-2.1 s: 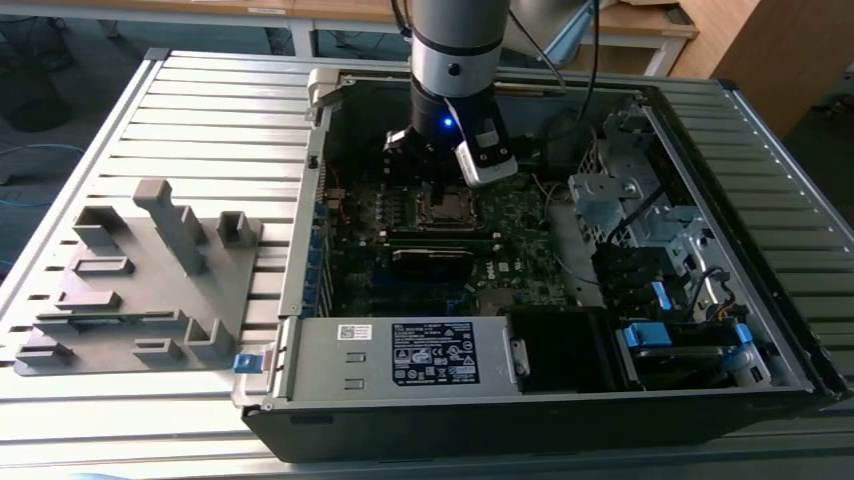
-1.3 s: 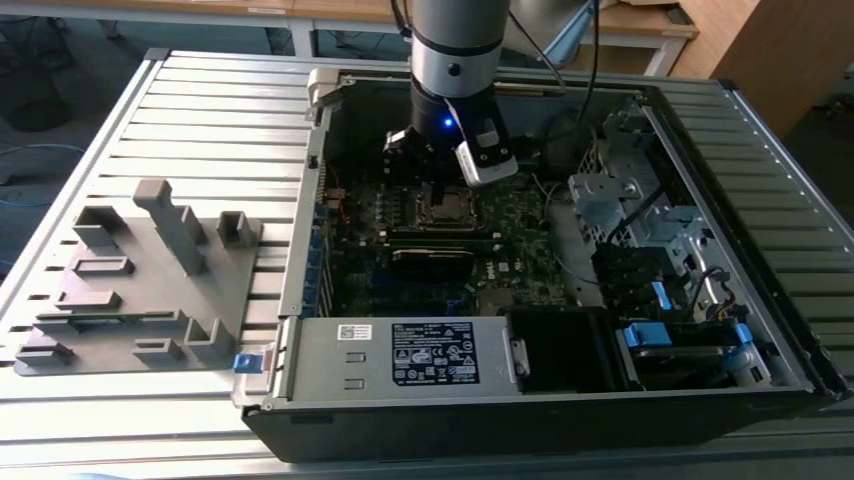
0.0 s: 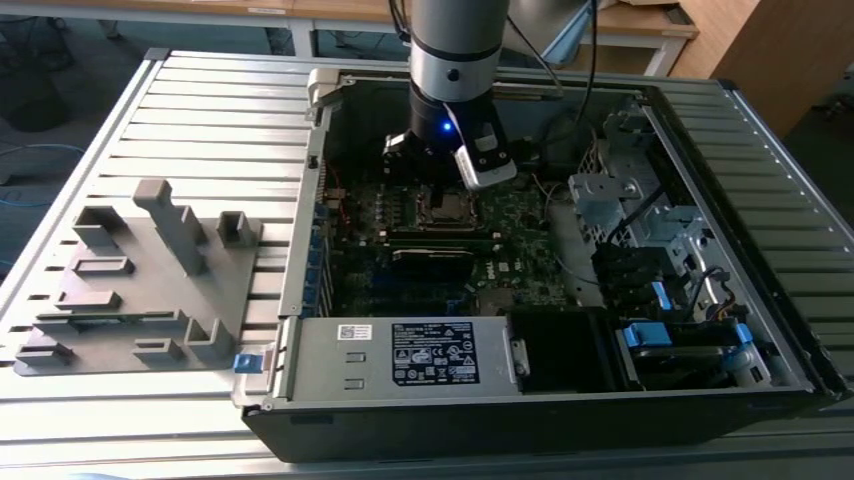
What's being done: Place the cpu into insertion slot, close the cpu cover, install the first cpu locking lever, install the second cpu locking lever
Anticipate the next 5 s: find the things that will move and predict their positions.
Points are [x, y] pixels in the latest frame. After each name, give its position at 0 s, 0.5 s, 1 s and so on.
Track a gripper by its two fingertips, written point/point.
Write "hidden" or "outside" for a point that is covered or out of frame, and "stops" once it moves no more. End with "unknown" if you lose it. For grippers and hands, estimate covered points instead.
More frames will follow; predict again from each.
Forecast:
gripper: [442, 205]/[442, 205] [442, 205]/[442, 205] [442, 207]/[442, 207] [441, 210]/[441, 210] [438, 213]/[438, 213] [434, 216]/[434, 216] [433, 218]/[433, 218] stops

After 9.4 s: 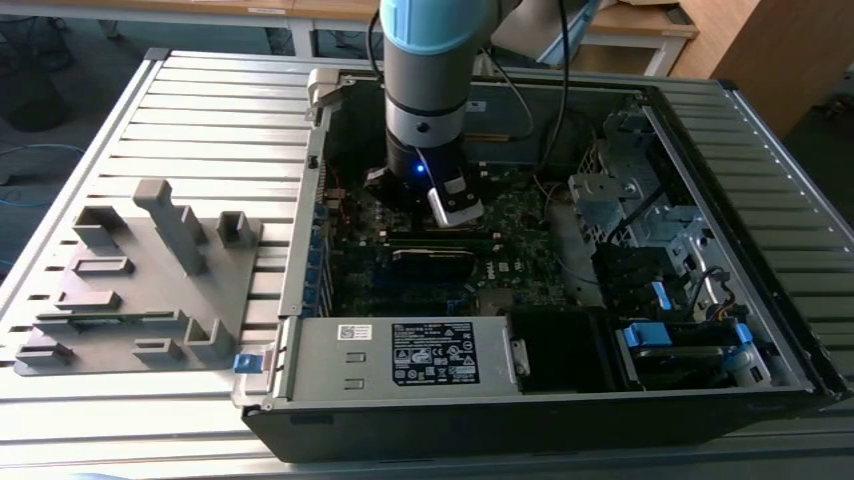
gripper: [424, 227]/[423, 227] [423, 225]/[423, 225] [422, 225]/[422, 225] [421, 225]/[421, 225] [421, 221]/[421, 221] [422, 214]/[421, 214] [422, 211]/[421, 211] stops

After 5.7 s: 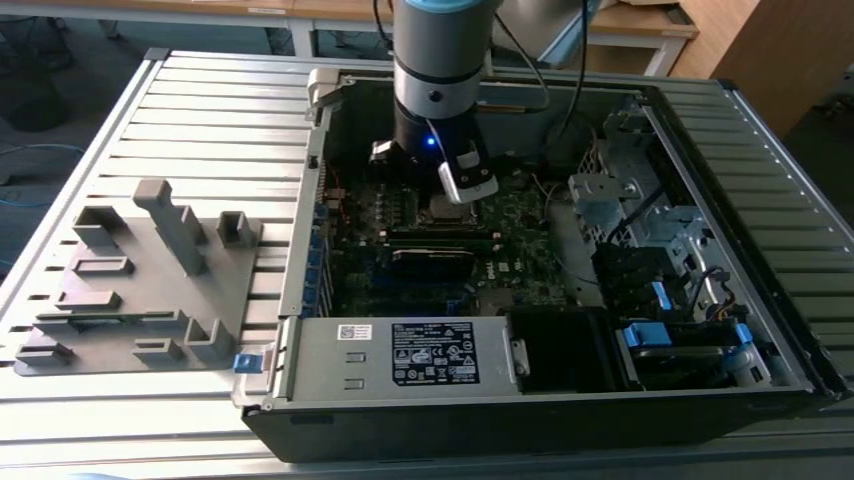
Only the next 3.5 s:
gripper: [432, 206]/[431, 206] [442, 207]/[441, 207] [451, 208]/[451, 208] [452, 203]/[452, 203] [454, 199]/[453, 199] stops

